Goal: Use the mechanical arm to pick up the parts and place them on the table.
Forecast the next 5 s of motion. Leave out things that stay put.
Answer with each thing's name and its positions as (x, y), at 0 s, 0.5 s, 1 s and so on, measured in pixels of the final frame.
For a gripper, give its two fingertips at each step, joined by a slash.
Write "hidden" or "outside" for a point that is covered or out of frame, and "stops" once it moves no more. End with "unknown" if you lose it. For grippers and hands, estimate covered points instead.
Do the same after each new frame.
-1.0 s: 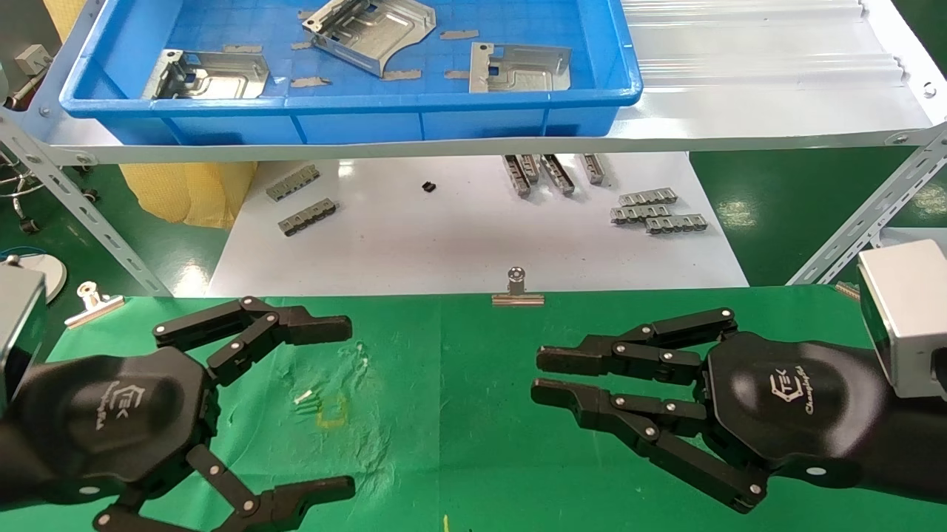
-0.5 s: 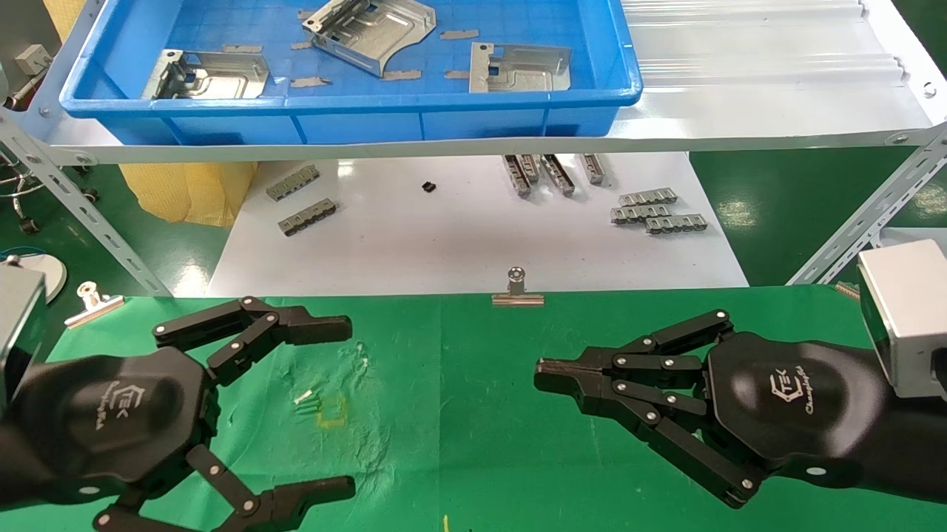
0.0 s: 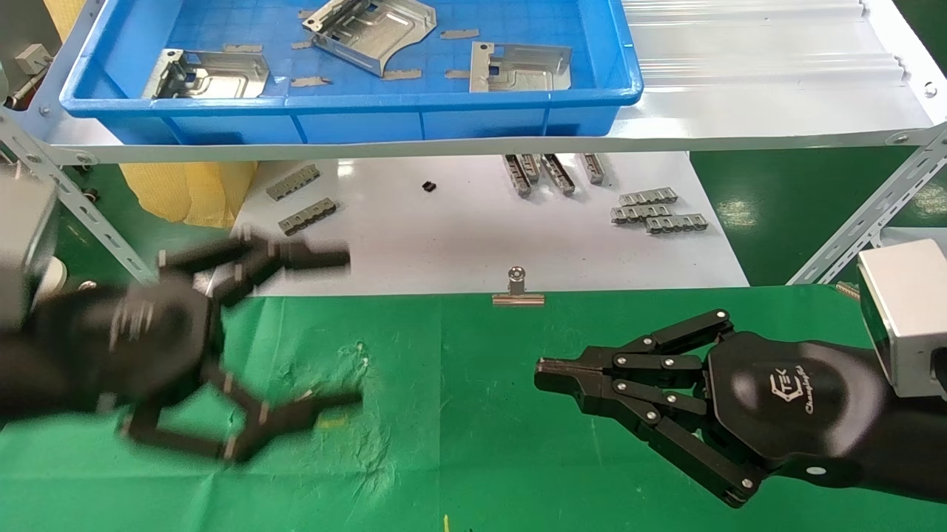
stamped metal bracket plate: (370, 31) (370, 31) (370, 31) (370, 31) (372, 31) (373, 19) (369, 10) (354, 94) (321, 286) (308, 416) (323, 406)
left gripper: (349, 257)/(361, 398) (343, 31)/(382, 91) (339, 0)/(361, 5) (345, 0)/(361, 23) (355, 0)/(364, 17) (357, 0)/(363, 12) outside (337, 50)/(356, 59) (334, 220)/(349, 242) (333, 361)/(330, 382) (341, 353)/(339, 375)
right gripper: (536, 368)/(534, 380) (536, 368)/(534, 380) (536, 365)/(534, 383) (539, 352)/(532, 398) (552, 330)/(537, 430) (565, 315)/(547, 453) (570, 312)/(552, 460) stops

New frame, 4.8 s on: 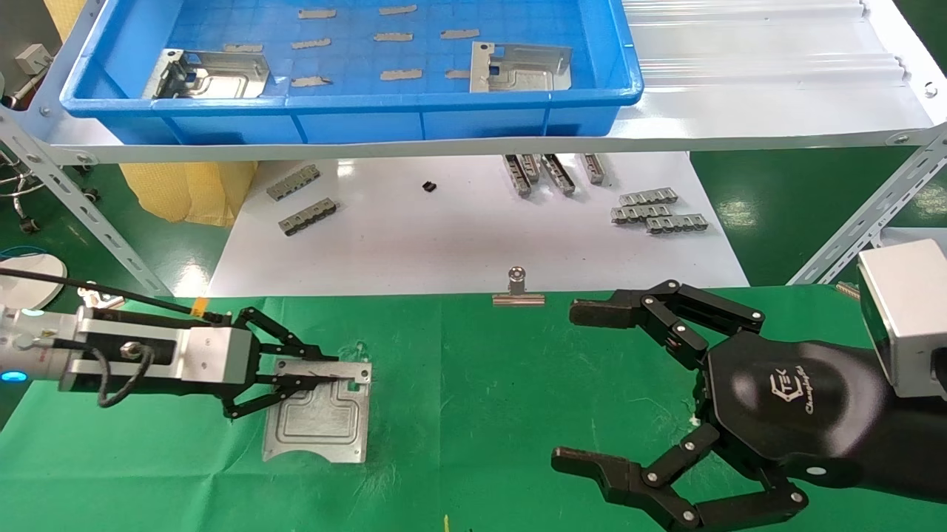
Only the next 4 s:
left gripper: (339, 359)/(336, 378) (345, 343)/(345, 369) (329, 335)/(337, 389) (312, 334)/(330, 401) (318, 319)/(339, 399) (329, 297)/(349, 390) (337, 296)/(352, 409) (348, 321)/(353, 469) (354, 335)/(354, 505)

